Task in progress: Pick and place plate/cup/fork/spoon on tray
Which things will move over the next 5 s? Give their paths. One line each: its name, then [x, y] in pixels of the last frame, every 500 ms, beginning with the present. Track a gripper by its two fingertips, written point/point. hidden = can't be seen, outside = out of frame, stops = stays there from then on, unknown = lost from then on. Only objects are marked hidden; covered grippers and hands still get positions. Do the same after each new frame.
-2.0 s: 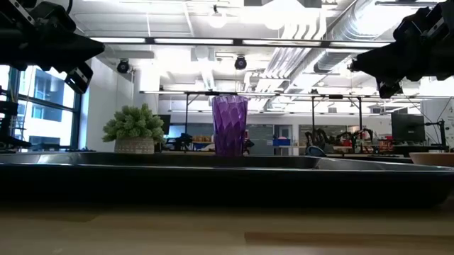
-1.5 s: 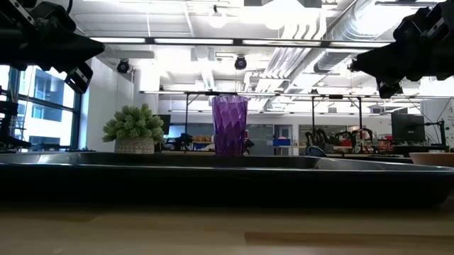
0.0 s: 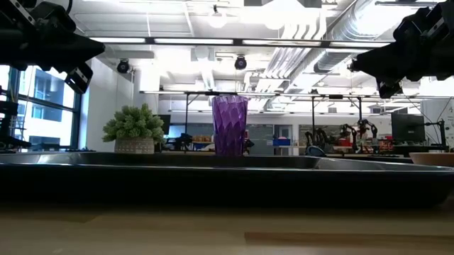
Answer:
robot's left gripper: [104, 48]/[104, 48] [105, 36]/[105, 36] [108, 28]/[108, 28] [109, 30]/[107, 26] [115, 42]/[112, 32] [124, 2]/outside outside [201, 16]/[202, 12] [218, 42]/[219, 41] [230, 61]/[231, 60] [225, 80]/[224, 80]

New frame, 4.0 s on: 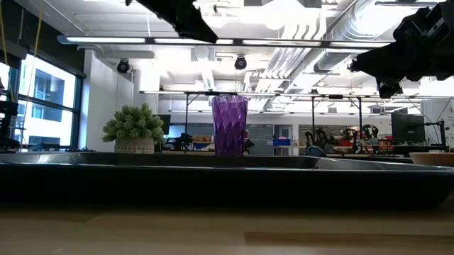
purple faceted cup: [230, 130] [230, 130] [230, 130] [230, 130] [228, 130] [225, 128] [241, 103] [266, 66] [276, 63] [275, 95] [276, 118]
robot's left gripper: [218, 42]/[219, 41] [230, 61]/[231, 60] [225, 80]/[224, 80] [226, 96]/[226, 98] [225, 105]/[224, 106] [225, 105]/[225, 105] [241, 82]/[241, 82] [266, 30]/[266, 30] [272, 28]/[271, 28] [270, 64]/[269, 64] [271, 80]/[271, 80]
robot's right gripper: [357, 58]/[353, 63] [357, 58]/[353, 63] [357, 58]/[353, 63] [357, 58]/[353, 63] [357, 58]/[353, 63] [357, 58]/[353, 63] [357, 58]/[353, 63] [351, 57]/[349, 64] [352, 34]/[351, 41] stops

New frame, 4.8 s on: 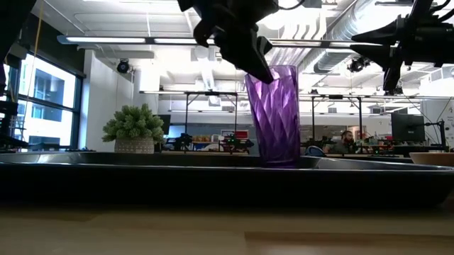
robot's left gripper: [271, 82]/[271, 82] [272, 80]/[270, 80] [274, 80]/[271, 79] [279, 78]/[274, 77] [279, 78]/[275, 77] [275, 81]/[272, 79] [280, 57]/[277, 55] [271, 24]/[269, 21] [246, 17]/[246, 13] [217, 18]/[218, 13] [202, 23]/[204, 17]
robot's right gripper: [351, 37]/[350, 44] [351, 37]/[350, 44] [351, 37]/[350, 44] [351, 37]/[350, 44] [351, 37]/[350, 44] [352, 37]/[350, 43] [352, 37]/[350, 43] [353, 32]/[351, 40] [358, 19]/[355, 27] outside outside

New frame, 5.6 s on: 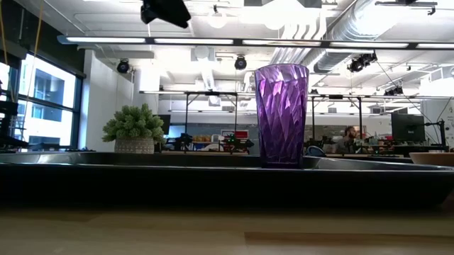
robot's left gripper: [187, 26]/[189, 20] [190, 23]/[191, 17] [182, 34]/[183, 29] [181, 37]/[183, 32] [182, 42]/[184, 37] [181, 46]/[184, 42] stops
robot's right gripper: outside [337, 22]/[347, 29] [324, 70]/[337, 75] [319, 107]/[332, 110] [319, 140]/[332, 141] [314, 156]/[326, 156] [314, 165]/[326, 165] [314, 168]/[321, 168] [317, 168]/[319, 168] [313, 157]/[315, 157] [304, 125]/[306, 125]

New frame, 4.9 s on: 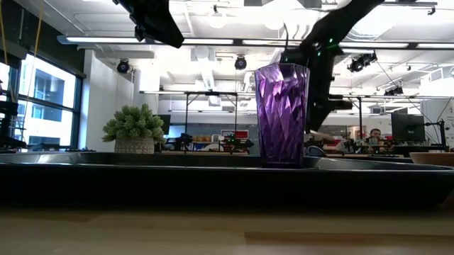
metal spoon with wooden handle: [312, 132] [311, 93] [299, 52] [281, 16] hidden hidden hidden hidden [228, 8] [250, 18] [258, 51]
robot's left gripper: [181, 46]/[184, 42] [181, 46]/[184, 42] [181, 46]/[184, 42] [181, 47]/[183, 42] [181, 47]/[183, 42] [180, 47]/[184, 41] [180, 47]/[184, 41] [178, 50]/[182, 45] [172, 54]/[177, 51] stops
robot's right gripper: [306, 133]/[308, 133] [302, 92]/[304, 93] [291, 50]/[293, 52] [270, 9]/[271, 12] outside outside outside outside [218, 14]/[222, 18] [239, 25]/[244, 29] [240, 59]/[246, 62]

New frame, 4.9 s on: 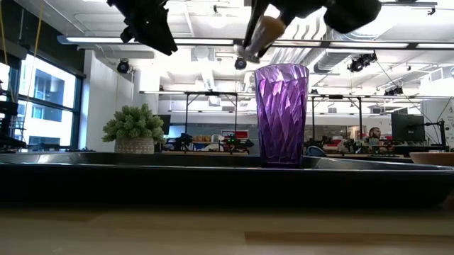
metal spoon with wooden handle: [260, 40] [248, 98] [242, 119] [236, 140] [231, 160] [233, 166] stops
robot's left gripper: [172, 54]/[176, 51] [172, 54]/[176, 51] [172, 54]/[176, 51] [171, 55]/[175, 52] [170, 55]/[174, 53] [170, 55]/[174, 53] [169, 54]/[173, 51] [163, 45]/[167, 42] [166, 42]/[170, 40] [160, 50]/[170, 43] [183, 42]/[194, 28]
robot's right gripper: [244, 51]/[249, 54] [237, 102]/[242, 104] [237, 142]/[243, 144] [223, 160]/[229, 162] [224, 168]/[231, 170] [219, 166]/[234, 170] [192, 125]/[208, 132] [203, 39]/[215, 45] outside outside outside

